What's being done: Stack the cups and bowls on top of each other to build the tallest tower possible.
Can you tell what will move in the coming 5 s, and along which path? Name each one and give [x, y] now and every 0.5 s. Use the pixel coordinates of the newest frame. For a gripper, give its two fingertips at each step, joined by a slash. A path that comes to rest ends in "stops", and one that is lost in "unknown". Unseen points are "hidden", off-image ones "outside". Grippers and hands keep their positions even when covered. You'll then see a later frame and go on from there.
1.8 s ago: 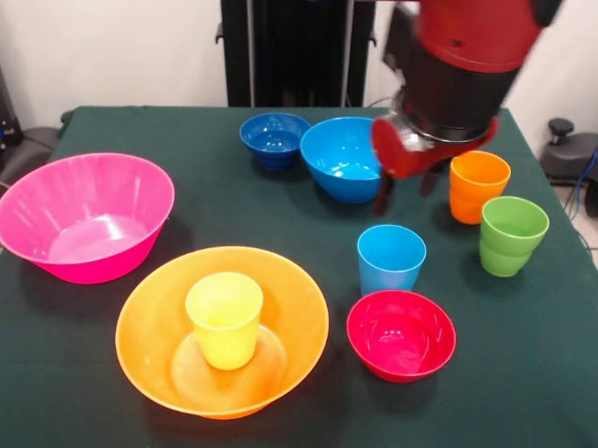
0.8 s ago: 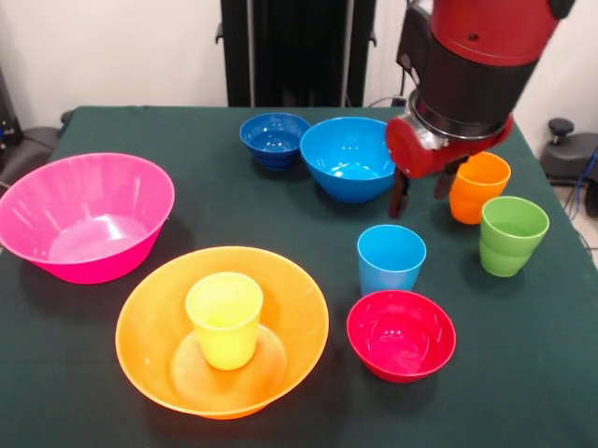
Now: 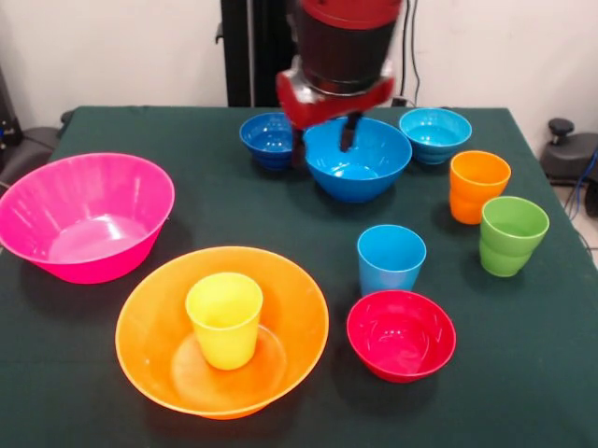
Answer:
large pink bowl: [85, 217] [85, 217] [85, 217] [85, 217] [85, 215] [101, 200] [86, 206] [74, 211] stops
gripper: [356, 155]/[323, 167] [291, 148]/[258, 158] [246, 154]/[212, 163] [219, 162]/[186, 171] [218, 184]/[187, 194] [236, 213]/[206, 224] [240, 217]/[210, 229] [228, 202]/[197, 213] [221, 165]/[188, 177] [211, 166]/[176, 177] [178, 180]/[144, 190]

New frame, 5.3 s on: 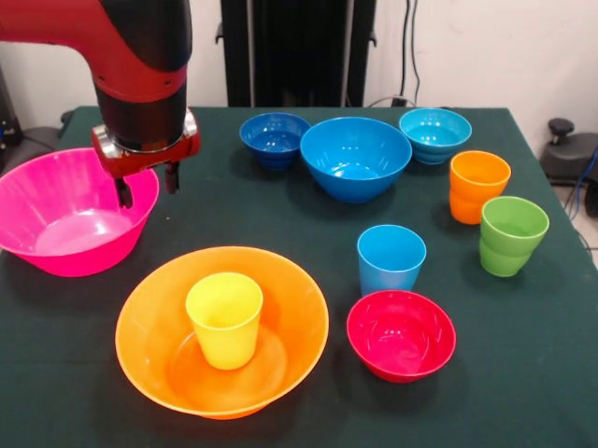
large pink bowl: [74, 211] [78, 209] [86, 209] [88, 228] [83, 216] [83, 225] [129, 216] [162, 200] [183, 197] [219, 196] [226, 196]
gripper: [174, 191]/[141, 201] [189, 211]/[158, 223] [198, 220]/[167, 232] [185, 226]/[184, 227] [183, 226]/[183, 226] [178, 206]/[178, 206] [178, 158]/[178, 158] [167, 136]/[167, 136] [145, 122]/[145, 122] [142, 126]/[142, 126] [155, 167]/[155, 167]

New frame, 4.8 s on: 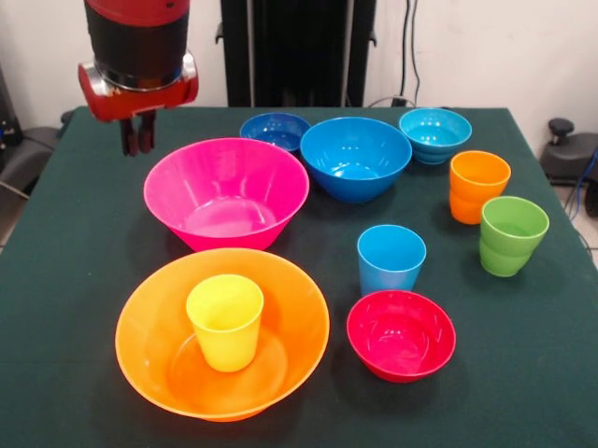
gripper: [147, 149]/[147, 149] [184, 184]/[172, 188] [204, 176]/[172, 188] [195, 182]/[163, 193] [219, 218]/[191, 231] [225, 221]/[199, 233] [190, 161]/[161, 171] [151, 145]/[118, 153] [155, 176]/[122, 185] [174, 201]/[144, 210] [174, 213]/[144, 223]

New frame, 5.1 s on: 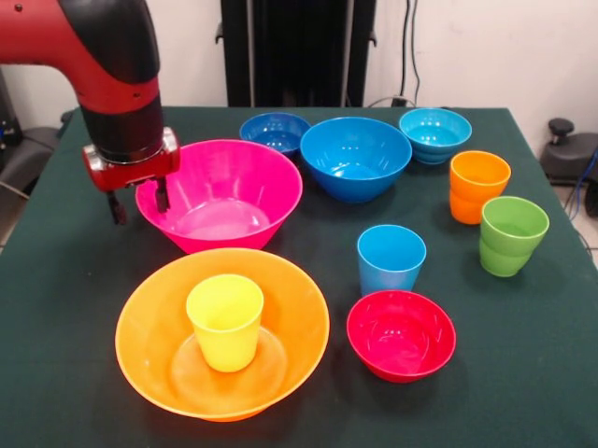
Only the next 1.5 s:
large pink bowl: [219, 198] [175, 195] [107, 217] [73, 225]
gripper: [169, 214]/[139, 223] [131, 229]/[98, 237] [80, 251]/[44, 258] [18, 255]/[8, 257]

